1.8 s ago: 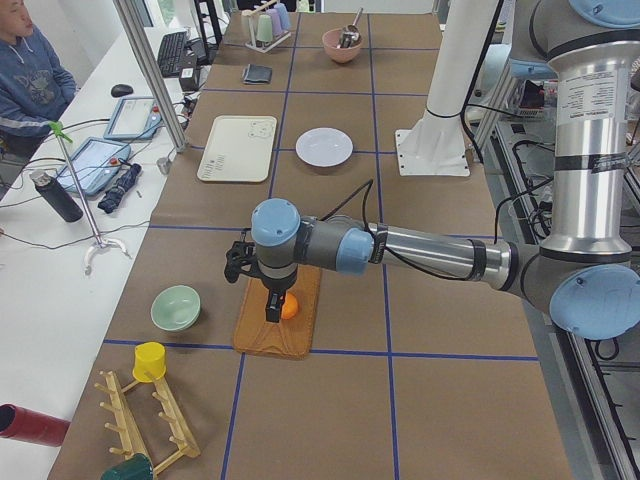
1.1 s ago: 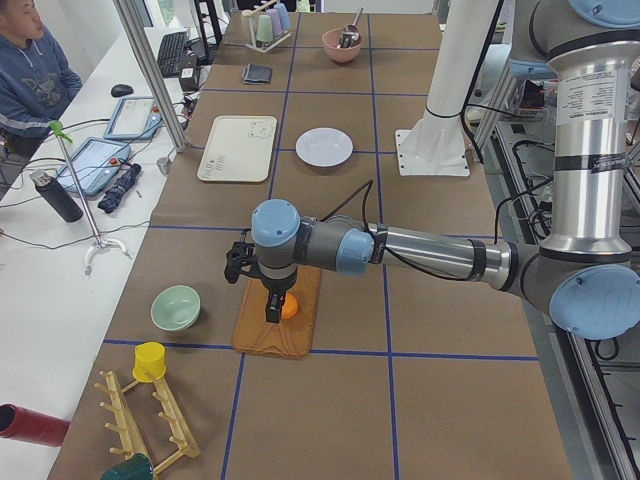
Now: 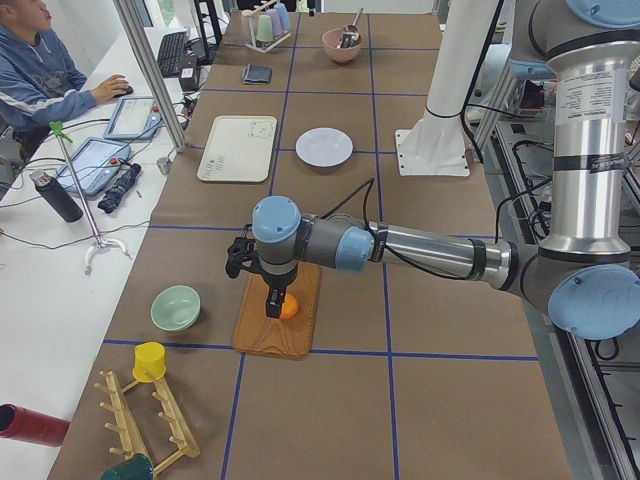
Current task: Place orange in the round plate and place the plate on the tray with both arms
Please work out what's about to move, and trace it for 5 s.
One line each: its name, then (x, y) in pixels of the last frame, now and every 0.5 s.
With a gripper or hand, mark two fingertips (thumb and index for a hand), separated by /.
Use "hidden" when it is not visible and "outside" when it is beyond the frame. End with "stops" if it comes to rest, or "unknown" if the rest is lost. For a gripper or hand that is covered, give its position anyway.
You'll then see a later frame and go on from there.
orange: (288, 306) (288, 306) (288, 306) (288, 306) (288, 306) (288, 306) (286, 297) (280, 269) (276, 241) (297, 197) (318, 154)
left gripper: (272, 317)/(276, 307) (272, 318)/(276, 306) (273, 318)/(276, 306) (273, 319)/(276, 305) (276, 320)/(279, 305) (279, 321)/(282, 306) (280, 313)/(283, 297) (277, 283)/(279, 268) (275, 253)/(277, 238) (298, 207)/(299, 194) (322, 161)/(321, 151)

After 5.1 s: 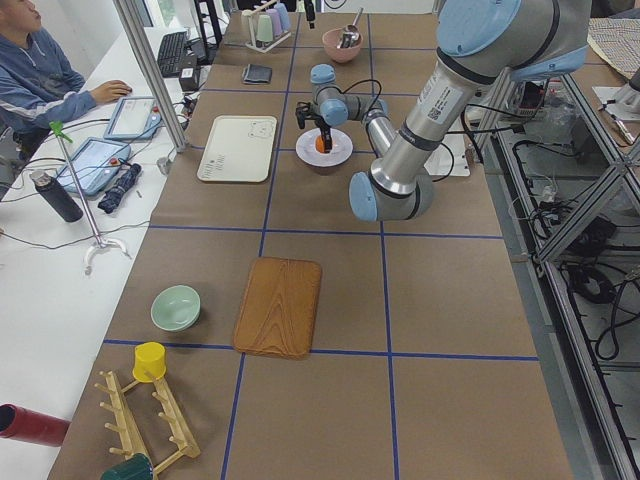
left gripper: (327, 151)/(326, 141) (330, 152)/(329, 142) (330, 153)/(329, 142) (329, 153)/(328, 142) (329, 154)/(328, 142) (319, 161)/(319, 149) (310, 167)/(310, 156) (300, 173)/(301, 163) (298, 176)/(299, 166) stops
right gripper: (311, 29)/(312, 24) (311, 29)/(312, 24) (311, 29)/(312, 24) (311, 29)/(311, 24) (311, 29)/(311, 24) (314, 50)/(314, 44) (316, 70)/(316, 64) (319, 90)/(319, 83) (320, 103)/(321, 102) (321, 116)/(324, 120) (322, 121)/(325, 126)

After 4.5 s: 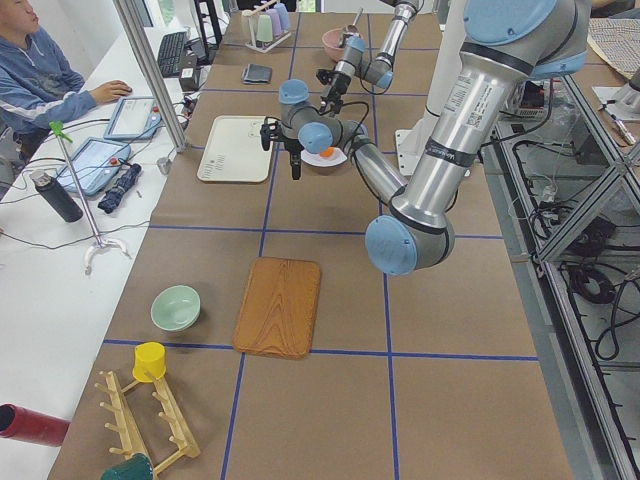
orange: (325, 148) (325, 148) (325, 148) (324, 150) (322, 152) (316, 154) (309, 155) (293, 141) (274, 140) (255, 141) (236, 142)
round white plate: (324, 147) (324, 147) (324, 147) (323, 149) (322, 151) (319, 153) (315, 155) (298, 139) (280, 138) (262, 140) (244, 142)
right gripper: (321, 117)/(324, 122) (322, 121)/(325, 127) (324, 125)/(327, 132) (324, 129)/(326, 134) (324, 132)/(325, 135) (323, 133)/(324, 136) (321, 134)/(322, 137) (307, 119)/(307, 123) (290, 119)/(291, 122) (273, 121)/(274, 123) (256, 123)/(258, 125)

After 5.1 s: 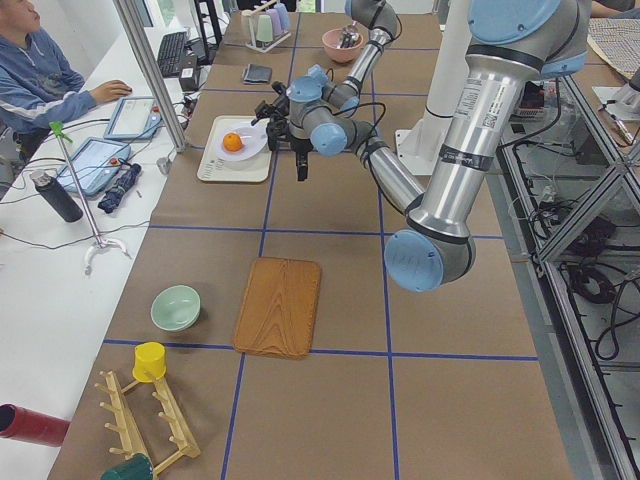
left gripper: (302, 180)/(303, 170) (301, 180)/(302, 170) (299, 183)/(300, 173) (293, 194)/(295, 184) (287, 206)/(289, 196) (273, 236)/(275, 226) (266, 258)/(270, 248) (264, 276)/(268, 266) (278, 288)/(280, 278) (291, 300)/(292, 290) (293, 306)/(294, 295)
right gripper: (252, 123)/(254, 125) (260, 109)/(262, 112) (266, 93)/(269, 95) (271, 68)/(274, 69) (275, 43)/(279, 44) (283, 22)/(287, 23) outside outside outside outside outside
hand on the left: (123, 87)/(132, 91) (91, 73)/(100, 80) (69, 64)/(77, 73) outside outside outside outside outside outside outside outside

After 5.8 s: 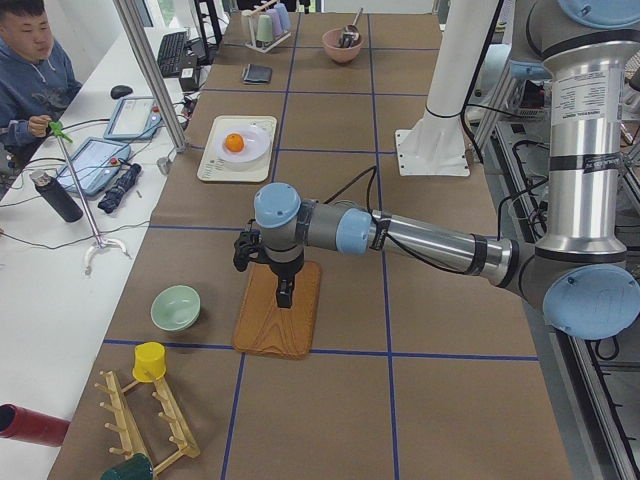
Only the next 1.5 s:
hand on the left: (49, 118)/(48, 124) (51, 122)/(48, 129) (52, 125)/(47, 135) (53, 127)/(47, 138)

